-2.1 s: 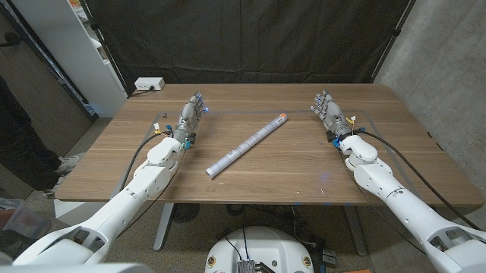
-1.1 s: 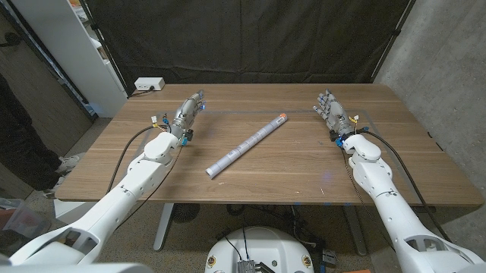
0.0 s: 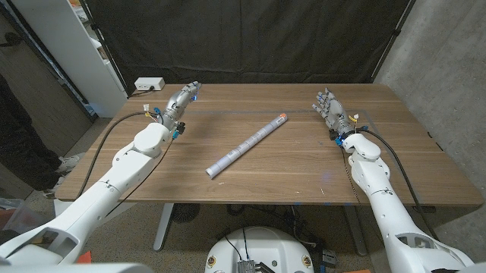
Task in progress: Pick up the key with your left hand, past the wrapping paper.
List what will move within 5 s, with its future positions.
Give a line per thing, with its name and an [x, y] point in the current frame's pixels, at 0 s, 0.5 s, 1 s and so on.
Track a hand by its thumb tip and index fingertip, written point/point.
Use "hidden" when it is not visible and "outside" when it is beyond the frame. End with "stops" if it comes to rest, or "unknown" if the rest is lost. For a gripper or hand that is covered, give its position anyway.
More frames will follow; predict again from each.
left robot hand: [197, 93]/[200, 83] [198, 86]/[197, 79] [198, 82]/[192, 76] [195, 80]/[188, 71] [190, 77]/[182, 64] [185, 75]/[178, 59] [178, 75]/[174, 54] [171, 77]/[169, 54] [165, 80]/[167, 58] [161, 84]/[166, 63] [158, 87]/[166, 69]
right robot hand: [327, 89]/[319, 93] [327, 86]/[318, 90] [326, 84]/[318, 89] [323, 84]/[315, 88] [320, 83]/[312, 87] [317, 83]/[309, 86] [315, 83]/[307, 86] [314, 82]/[305, 85] [311, 80]/[304, 83] [310, 77]/[302, 82] [311, 74]/[302, 78]

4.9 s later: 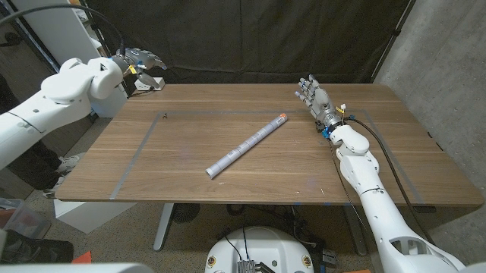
left robot hand: [159, 86]/[166, 68] [157, 90]/[167, 74] [155, 96]/[166, 82] [152, 99]/[163, 86] [150, 100]/[161, 88] [150, 101]/[160, 87] [151, 103]/[163, 90] [153, 108]/[165, 95] [156, 112]/[167, 100] [157, 114]/[167, 102] [159, 115]/[169, 105]
right robot hand: [311, 75]/[301, 79] [314, 67]/[305, 72] [317, 64]/[306, 69] [319, 62]/[308, 67] [319, 64]/[308, 68] [314, 64]/[305, 69] [312, 65]/[303, 70] [312, 67]/[303, 72] [311, 69]/[302, 74] stops

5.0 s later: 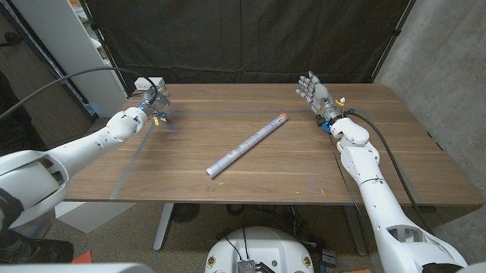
small metal key: [165, 116] [165, 116] hidden hidden hidden hidden hidden hidden hidden hidden [169, 107]

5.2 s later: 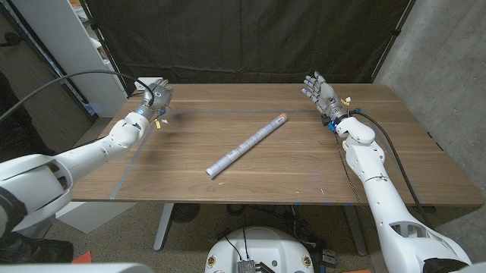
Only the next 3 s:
small metal key: [169, 107] [166, 103] [165, 98] [163, 92] [161, 85] [159, 80] [158, 77]
left robot hand: [165, 107]/[169, 102] [163, 102]/[167, 97] [162, 97]/[165, 92] [161, 92]/[164, 86] [159, 84]/[161, 79] [157, 78]/[158, 73] [155, 75]/[156, 70]
right robot hand: [316, 71]/[307, 77] [317, 71]/[308, 76] [317, 69]/[308, 74] [314, 69]/[305, 74] [310, 69]/[302, 74] [307, 68]/[299, 74] [305, 69]/[297, 74]

